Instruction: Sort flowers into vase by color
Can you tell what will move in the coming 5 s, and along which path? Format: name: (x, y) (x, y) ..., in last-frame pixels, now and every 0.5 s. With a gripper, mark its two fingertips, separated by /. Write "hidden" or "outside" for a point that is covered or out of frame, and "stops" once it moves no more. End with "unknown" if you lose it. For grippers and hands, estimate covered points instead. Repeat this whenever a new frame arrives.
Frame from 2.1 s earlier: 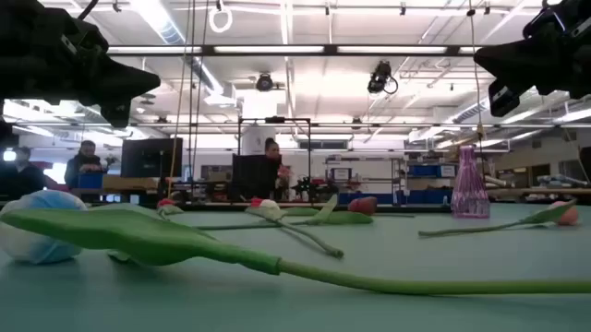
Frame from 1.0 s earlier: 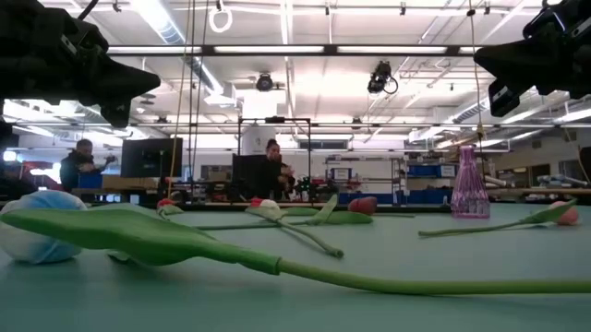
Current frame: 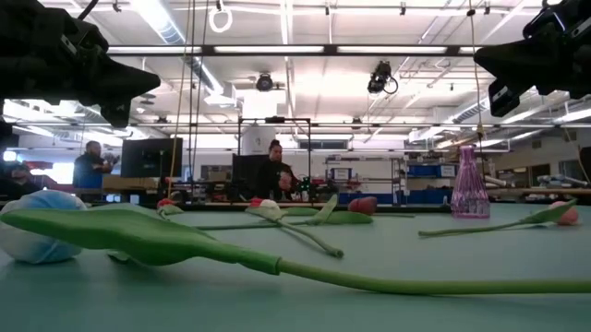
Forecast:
white tulip: (284, 223) (284, 223) (284, 223) (284, 223) (284, 223) (284, 223) (284, 223) (284, 223) (284, 223) (278, 221) (263, 216)
robot's left gripper: (158, 84)/(157, 81) (159, 72)/(157, 68) (144, 10)/(142, 6) (153, 24)/(151, 20) (178, 127)/(179, 123) (168, 152)/(168, 151) (184, 157)/(185, 156) (210, 204)/(223, 194) (255, 208)/(279, 198) (258, 232)/(285, 223) (260, 233)/(261, 233)
robot's right gripper: (476, 56)/(474, 60) (474, 49)/(471, 51) (476, 21)/(474, 24) (463, 62)/(463, 64) (426, 79)/(426, 80) (375, 77)/(378, 84) (363, 111)/(369, 122) (368, 123)/(375, 133) (377, 134)/(384, 146) (378, 121)/(385, 137) (381, 120)/(385, 132)

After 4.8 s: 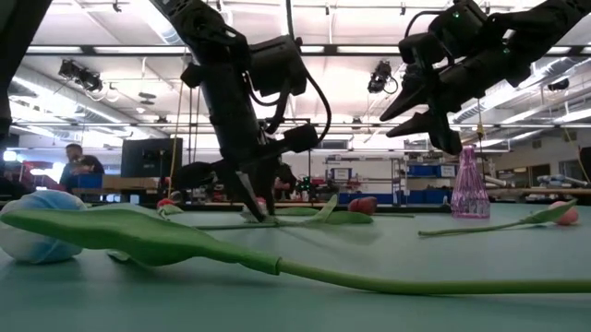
white tulip: (269, 219) (254, 212) (265, 160) (277, 111) (300, 72) (322, 39) (326, 29) (336, 26) (335, 21) (333, 17) (332, 14)
robot's left gripper: (260, 233)/(267, 231) (261, 206)/(262, 206) (278, 161)/(278, 161) (283, 100)/(284, 100) (307, 57)/(307, 57) (321, 4)/(321, 3) (324, 2)/(324, 1) (322, 21)/(324, 12) (327, 21)/(330, 0) (341, 25)/(343, 12) (341, 20)/(341, 19)
robot's right gripper: (380, 119)/(386, 134) (381, 115)/(385, 126) (380, 101)/(383, 112) (378, 85)/(380, 94) (402, 26)/(401, 26) (355, 12)/(358, 31) (315, 15)/(317, 27) (327, 15)/(327, 16) (328, 6)/(328, 7) outside outside

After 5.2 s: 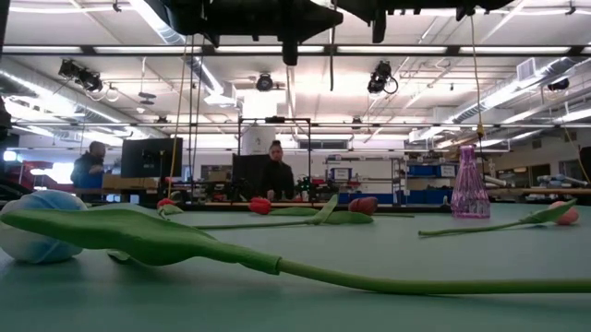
white tulip: (332, 14) (360, 13) (388, 13) (416, 26) (444, 57) (450, 60) (455, 77) (450, 75) (449, 92) (447, 114) (447, 118)
robot's left gripper: (341, 17)/(341, 16) (341, 14)/(341, 10) (284, 8)/outside outside stops
robot's right gripper: outside outside outside (407, 1)/(407, 1) (439, 52)/(439, 52) (448, 59)/(448, 59) (448, 76)/(448, 76) (446, 69)/(446, 69) (444, 92)/(445, 92) (445, 112)/(453, 114) (447, 74)/(455, 75)

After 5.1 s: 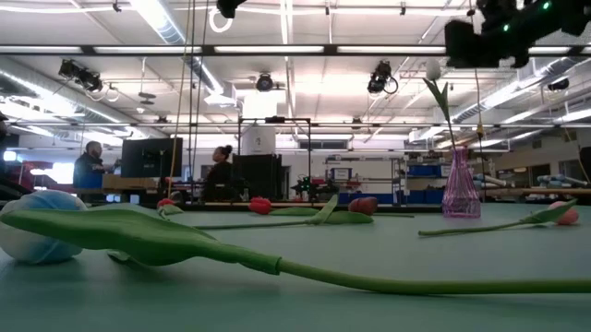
blue and white tulip: (203, 247) (203, 247) (203, 247) (203, 247) (203, 247) (203, 247) (203, 247) (203, 247) (203, 247) (204, 247) (235, 242)
robot's left gripper: outside outside outside outside outside outside (233, 14)/outside (167, 12)/outside (212, 120)/(169, 73) (187, 269)/(136, 271) (170, 222)/(165, 224)
robot's right gripper: (445, 62)/(453, 64) (409, 24)/(410, 33) (358, 18)/(358, 32) (320, 30)/(323, 48) (269, 45)/(275, 72) (204, 76)/(220, 109) (344, 77)/(351, 90) outside outside outside outside

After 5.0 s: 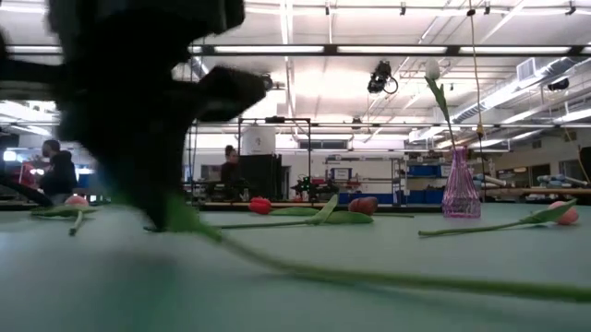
blue and white tulip: (235, 242) (351, 138) hidden hidden hidden hidden (392, 2) (416, 2) (446, 10) (466, 24) (487, 38)
robot's left gripper: (170, 222)/(165, 224) (298, 59)/(296, 61) outside outside outside outside outside outside outside outside outside
robot's right gripper: outside outside outside outside outside outside outside outside outside (475, 0)/(475, 0) (484, 40)/(485, 40)

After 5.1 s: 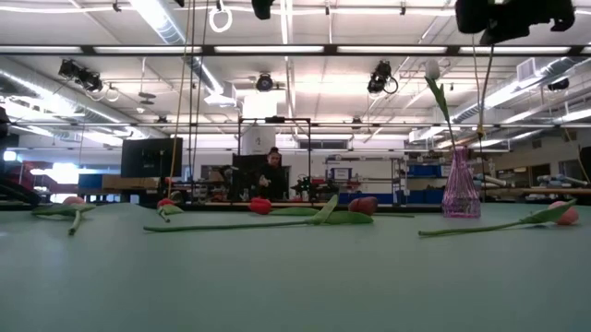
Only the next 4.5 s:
blue and white tulip: (491, 41) (459, 50) (453, 65) (453, 83) (452, 100) (450, 113) stops
robot's left gripper: outside outside outside outside outside outside outside outside (299, 39)/(306, 10) (285, 157)/(303, 140)
robot's right gripper: (482, 45)/(483, 45) (439, 49)/(439, 49) (444, 57)/(444, 57) (442, 82)/(443, 82) (440, 100)/(450, 102) (462, 79)/(475, 85) (453, 79)/(467, 92) (398, 63)/(410, 80) (396, 84)/(411, 100) (405, 88)/(418, 103)

